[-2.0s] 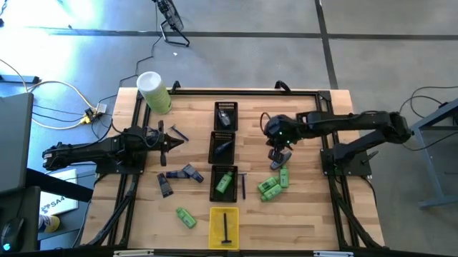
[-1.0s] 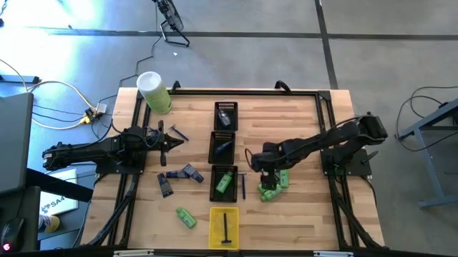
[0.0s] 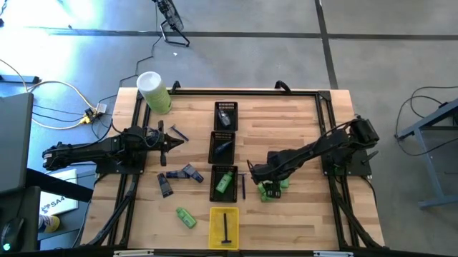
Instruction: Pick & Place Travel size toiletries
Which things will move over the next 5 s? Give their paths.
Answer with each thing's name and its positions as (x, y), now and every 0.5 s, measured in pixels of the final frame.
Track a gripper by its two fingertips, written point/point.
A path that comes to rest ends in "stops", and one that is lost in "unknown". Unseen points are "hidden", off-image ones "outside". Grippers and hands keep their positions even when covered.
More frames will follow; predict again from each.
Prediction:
small green bottle: (268, 185) (268, 185) (268, 185) (268, 185) (267, 184) hidden (228, 163) (219, 169) (220, 175) (222, 186) (225, 189)
robot's right gripper: (270, 184)/(271, 172) (269, 186)/(269, 174) (265, 184)/(266, 173) (264, 183)/(266, 174) (262, 182)/(264, 175) (251, 176)/(252, 169) (226, 168)/(228, 160) (216, 173)/(218, 165) (216, 181)/(217, 174) (217, 183)/(220, 174) (221, 176)/(223, 169)

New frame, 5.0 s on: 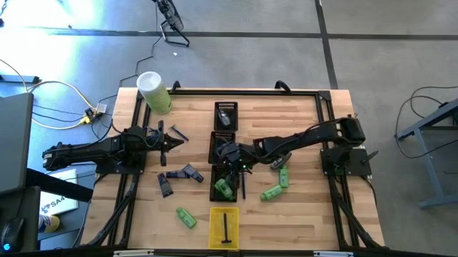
robot's right gripper: (221, 176)/(223, 169) (246, 165)/(248, 162) (269, 154)/(269, 153) (281, 159)/(281, 159) (291, 166)/(291, 166) (292, 170)/(293, 170) (287, 172)/(297, 168) (282, 172)/(293, 166) (280, 171)/(292, 166) (280, 176)/(292, 171) (279, 176)/(291, 172)

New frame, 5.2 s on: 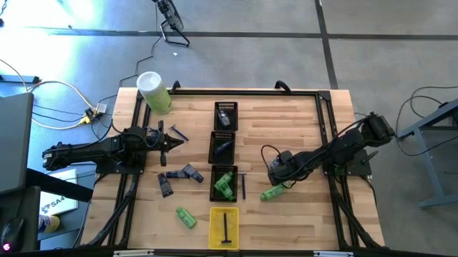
small green bottle: (285, 178) (285, 178) (285, 178) (280, 177) (265, 170) (249, 164) (238, 166) (228, 171) (227, 172) (226, 174) (226, 177)
robot's right gripper: (278, 176)/(290, 172) (280, 175)/(289, 172) (282, 175)/(288, 172) (279, 176)/(286, 173) (257, 169)/(262, 166) (242, 161)/(245, 156) (235, 165)/(238, 160) (223, 173)/(225, 167) (223, 173)/(226, 167) (222, 176)/(225, 170) (222, 177)/(225, 170)

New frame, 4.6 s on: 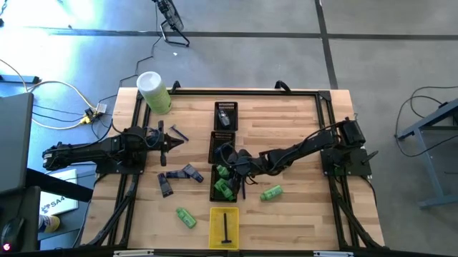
robot's right gripper: (222, 177)/(225, 170) (222, 177)/(225, 170) (221, 179)/(224, 172) (226, 174)/(227, 170) (240, 166)/(241, 165) (250, 171)/(250, 171) (256, 173)/(256, 173) (265, 180)/(265, 180) (271, 184)/(271, 184) stops

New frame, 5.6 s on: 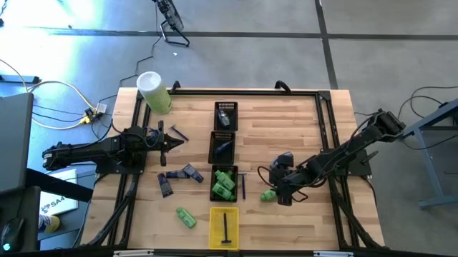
robot's right gripper: (271, 189)/(272, 177) (271, 190)/(272, 177) (272, 193)/(273, 180) (274, 197)/(274, 184) (274, 199)/(274, 186) stops

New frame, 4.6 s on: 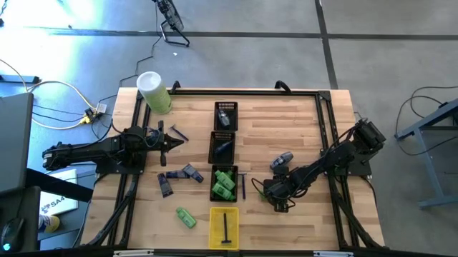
small green bottle: (270, 196) (270, 196) (266, 196) (258, 191) (247, 187) (237, 178) (228, 180) (224, 185) stops
robot's right gripper: (274, 197)/(274, 189) (274, 198)/(274, 189) (269, 198)/(269, 189) (260, 196)/(260, 187) (247, 195)/(247, 186) (234, 183)/(234, 174) (226, 185)/(227, 176) (224, 191)/(224, 184) (223, 195)/(222, 187) (223, 198)/(223, 188) (224, 191)/(223, 183)

